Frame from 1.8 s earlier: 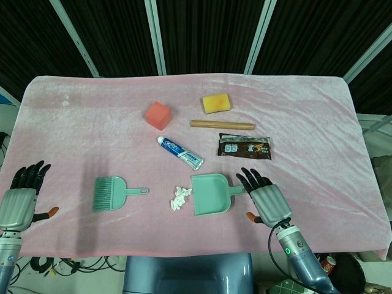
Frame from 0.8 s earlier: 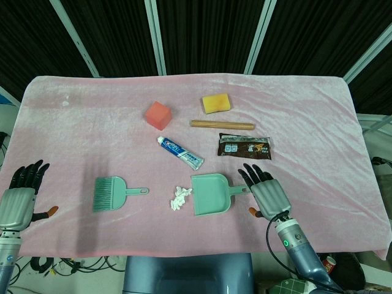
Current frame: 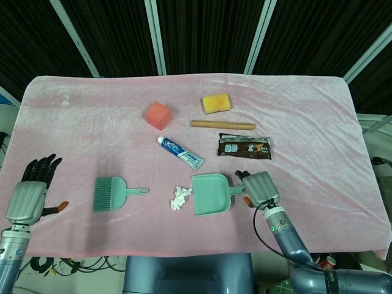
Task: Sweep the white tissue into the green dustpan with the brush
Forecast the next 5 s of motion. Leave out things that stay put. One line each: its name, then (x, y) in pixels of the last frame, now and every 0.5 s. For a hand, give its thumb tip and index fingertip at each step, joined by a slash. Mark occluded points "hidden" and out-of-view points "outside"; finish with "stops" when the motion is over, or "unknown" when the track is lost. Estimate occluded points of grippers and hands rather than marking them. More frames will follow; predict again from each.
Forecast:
green hand brush: (116, 194) (116, 194) (116, 194) (116, 194) (116, 194) (116, 194) (116, 194) (116, 194) (124, 192) (142, 193) (170, 194)
left robot hand: (67, 202)/(61, 159) (70, 198)/(64, 154) (72, 199)/(67, 155) (84, 196)/(84, 157) (99, 193)/(104, 162) (119, 196)/(123, 176) (130, 198)/(134, 182) (133, 197)/(136, 185) (141, 195)/(142, 185) (158, 195)/(159, 185) (185, 196)/(187, 186)
right robot hand: (245, 198)/(236, 173) (243, 196)/(238, 181) (242, 197)/(238, 185) (241, 197)/(238, 186) (241, 197)/(238, 186) (243, 197)/(240, 186) (246, 196)/(243, 186) (248, 195)/(246, 185) stops

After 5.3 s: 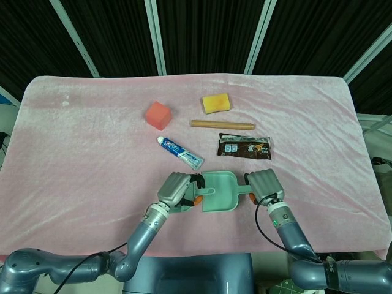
green hand brush: (187, 195) (219, 192) (225, 183) (197, 173) (197, 180) (215, 190) (226, 191) (224, 187) (215, 181) (197, 176) (163, 175)
green dustpan: (223, 191) (223, 198) (224, 202) (223, 202) (223, 202) (223, 203) (224, 202) (227, 201) (230, 202) stops
crumpled white tissue: hidden hidden hidden (208, 195) (208, 195) hidden (228, 199) stops
left robot hand: (202, 197)/(203, 187) (232, 196)/(233, 185) (238, 187)/(240, 176) (209, 176)/(210, 165) (209, 181)/(210, 170) (227, 191)/(228, 180) (240, 194)/(240, 183) (238, 189)/(239, 179) (227, 183)/(228, 172) (210, 178)/(210, 168) (178, 179)/(179, 169)
right robot hand: (250, 194)/(247, 184) (250, 199)/(247, 189) (251, 203)/(247, 193) (250, 204)/(247, 194) (250, 205)/(247, 195) (250, 205)/(247, 195) (251, 205)/(249, 195) (254, 205)/(252, 194) (258, 206)/(255, 191) (263, 208)/(255, 182) (266, 207)/(257, 174)

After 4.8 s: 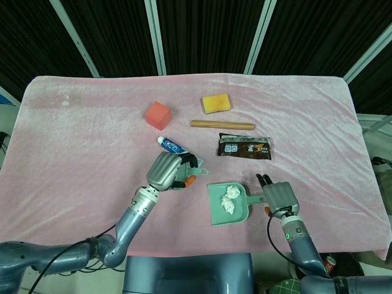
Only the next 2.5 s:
green hand brush: (181, 173) (136, 178) (110, 184) (111, 187) stops
left robot hand: (195, 177)/(196, 167) (152, 182)/(154, 172) (125, 189)/(129, 175) (120, 191)/(126, 169) (96, 192)/(97, 159) (66, 197)/(59, 155)
right robot hand: (266, 208)/(257, 175) (265, 207)/(256, 174) (265, 207)/(256, 173) (271, 204)/(262, 169) (298, 199)/(297, 161) (326, 200)/(336, 159)

